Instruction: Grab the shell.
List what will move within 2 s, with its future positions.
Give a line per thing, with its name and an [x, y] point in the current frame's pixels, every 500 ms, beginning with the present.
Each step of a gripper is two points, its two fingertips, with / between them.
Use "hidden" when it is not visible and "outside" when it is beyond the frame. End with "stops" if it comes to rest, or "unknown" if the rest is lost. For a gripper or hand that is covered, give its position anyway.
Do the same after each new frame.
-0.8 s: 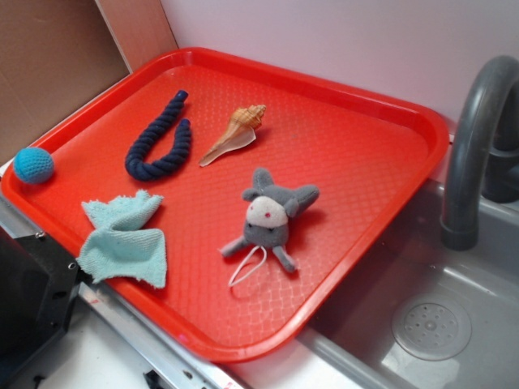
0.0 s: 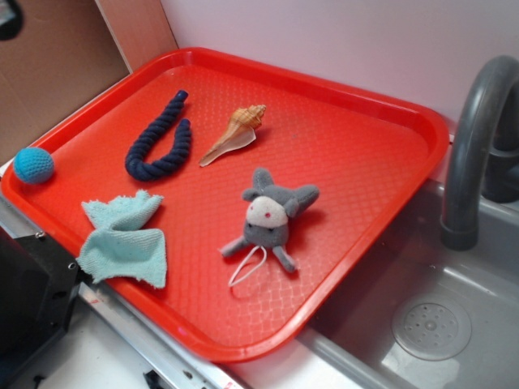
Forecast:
robot's right gripper: outside/[22, 21] [117, 29]/[164, 43] [195, 86]/[237, 102] [220, 119]/[259, 139] [228, 127]/[258, 143]

